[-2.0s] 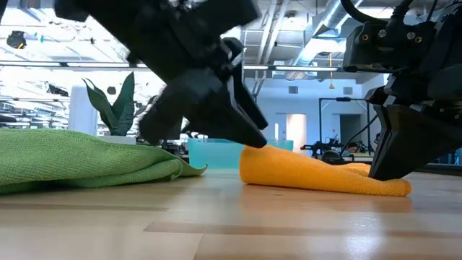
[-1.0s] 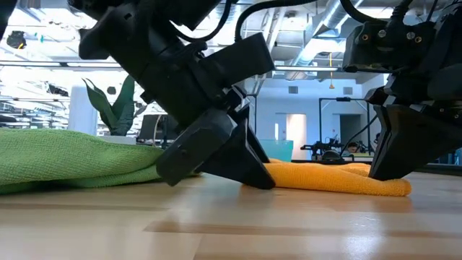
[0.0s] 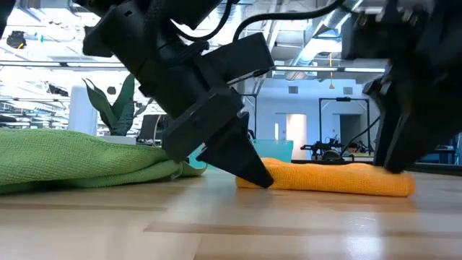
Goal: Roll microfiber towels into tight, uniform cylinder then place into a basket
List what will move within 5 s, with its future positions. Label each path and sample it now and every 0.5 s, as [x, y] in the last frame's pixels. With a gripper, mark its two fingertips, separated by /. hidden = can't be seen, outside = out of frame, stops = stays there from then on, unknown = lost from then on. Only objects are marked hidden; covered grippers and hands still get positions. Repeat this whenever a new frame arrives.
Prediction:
orange microfiber towel: [323, 178] [323, 178] [323, 178] [322, 178] [322, 178] [322, 179] [321, 179] [321, 180] [324, 183] [312, 183] [310, 183]
robot's left gripper: [253, 202]/[253, 203] [256, 190]/[257, 191] [257, 190]/[257, 190] [255, 191]/[256, 191] [255, 191]/[255, 192] [255, 191]/[255, 192] [255, 191]/[255, 192] [244, 193]/[244, 194] [202, 166]/[201, 164] [188, 166]/[189, 163] [169, 176]/[169, 170]
robot's right gripper: [394, 173]/[381, 168] [422, 59]/[405, 62] [386, 165]/[372, 153] [411, 174]/[390, 166] [439, 110]/[424, 104] [401, 155]/[380, 138] [384, 212]/[365, 185] [389, 212]/[387, 210] outside outside [446, 217]/[443, 218]

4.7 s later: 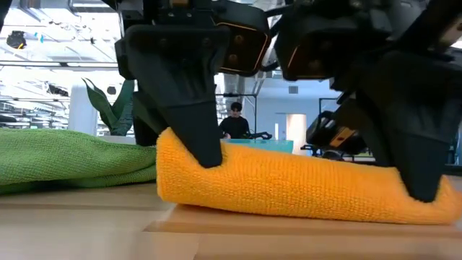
orange microfiber towel: [307, 183] [311, 184] [313, 185] [316, 187] [318, 188] [322, 187] [328, 186] [333, 186] [336, 184] [336, 181] [330, 180]
robot's left gripper: [182, 168]/[183, 165] [155, 186]/[150, 175] [76, 194]/[18, 185] [221, 130]/[193, 117] [241, 173]/[225, 174] [242, 172]/[232, 178] [245, 169]/[243, 176] [241, 194]/[244, 201] [230, 205]/[237, 209] [230, 205]/[238, 208] [232, 204]/[241, 207]
robot's right gripper: [455, 218]/[450, 219] [461, 218]/[455, 219] [451, 217]/[448, 218] [437, 214]/[433, 215] [443, 215]/[439, 216] [442, 215]/[439, 215] [442, 215]/[437, 216] [433, 208]/[415, 216] outside/[429, 206] [409, 91]/[384, 105] outside/[448, 104]

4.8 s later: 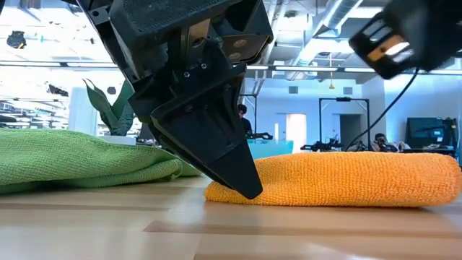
orange microfiber towel: [336, 181] [322, 180] [307, 178] [294, 177] [284, 173] [279, 171] [279, 173] [276, 176] [266, 174] stops
robot's left gripper: [232, 204]/[240, 208] [233, 204]/[242, 206] [234, 202]/[243, 205] [237, 199]/[245, 203] [232, 145]/[238, 147] [284, 109]/[291, 110] [280, 153]/[280, 153] [257, 176]/[257, 176] [253, 178]/[253, 178] [249, 182]/[249, 182] [241, 193]/[241, 193]
robot's right gripper: outside/[419, 68] [435, 168]/[411, 171] [362, 181]/[360, 182] [342, 187]/[342, 187] [330, 188]/[330, 188] [319, 186]/[320, 186] [320, 186]/[320, 186] [325, 188]/[326, 190] [313, 176]/[314, 180] [331, 76]/[331, 82] [364, 104]/[357, 105]

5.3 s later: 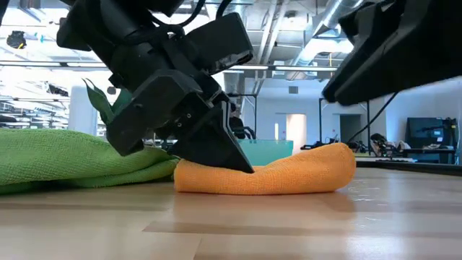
robot's left gripper: [237, 196]/[237, 196] [235, 201]/[235, 201] [235, 201]/[235, 201] [235, 201]/[235, 201] [234, 201]/[234, 201] [237, 198]/[237, 198] [240, 192]/[240, 192] [242, 190]/[242, 190] [243, 185]/[245, 190] [238, 94]/[238, 95] [216, 59]/[206, 63]
robot's right gripper: [339, 102]/[325, 99] [333, 186]/[307, 156] [342, 181]/[314, 156] [347, 137]/[315, 123] [341, 174]/[312, 154] [337, 195]/[318, 176] [331, 195]/[324, 189] [332, 195]/[329, 193] stops

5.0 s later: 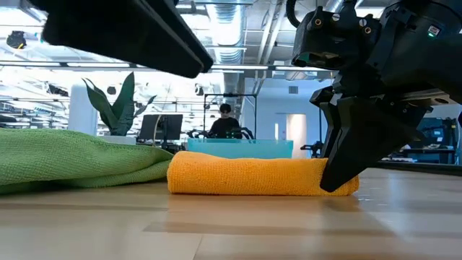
orange microfiber towel: [261, 176] [261, 176] [263, 176] [264, 176] [269, 177] [278, 179] [268, 179] [261, 180] [259, 181] [271, 181] [279, 173]
robot's left gripper: [216, 59]/[206, 63] [221, 144]/[204, 164] [215, 169]/[202, 193] [213, 145]/[203, 167] [200, 190]/[193, 210] [181, 194]/[180, 195] [140, 178]/[140, 175] [132, 187]/[131, 184] [142, 190]/[138, 184] [160, 187]/[151, 184] [147, 125]/[128, 122]
robot's right gripper: [334, 198]/[330, 195] [333, 198]/[330, 195] [336, 199]/[332, 197] [337, 199]/[333, 197] [344, 203]/[340, 201] [405, 223]/[395, 220] outside [373, 192]/[372, 197] [373, 195]/[373, 200] [381, 196]/[380, 201] [381, 198]/[380, 202]

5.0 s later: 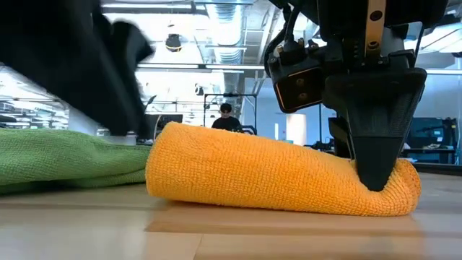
orange microfiber towel: [279, 173] [280, 174] [282, 176] [284, 180] [282, 175] [282, 174] [283, 178] [284, 185] [285, 185] [286, 180] [285, 177]
robot's left gripper: [147, 125]/[128, 122] [222, 103]/[208, 94] [226, 126]/[217, 129] [191, 158]/[182, 168] [157, 186]/[144, 196] [177, 75]/[165, 72] [232, 137]/[227, 142] [197, 182]/[193, 187] [197, 191]/[193, 196] stops
robot's right gripper: [381, 198]/[380, 202] [377, 199]/[376, 203] [384, 201]/[382, 205] [384, 201]/[383, 205] [385, 201]/[384, 206] [386, 201]/[384, 207] [382, 200]/[381, 206] [382, 200]/[380, 206] [377, 190]/[374, 210] [386, 145]/[378, 173] [380, 56]/[360, 77]

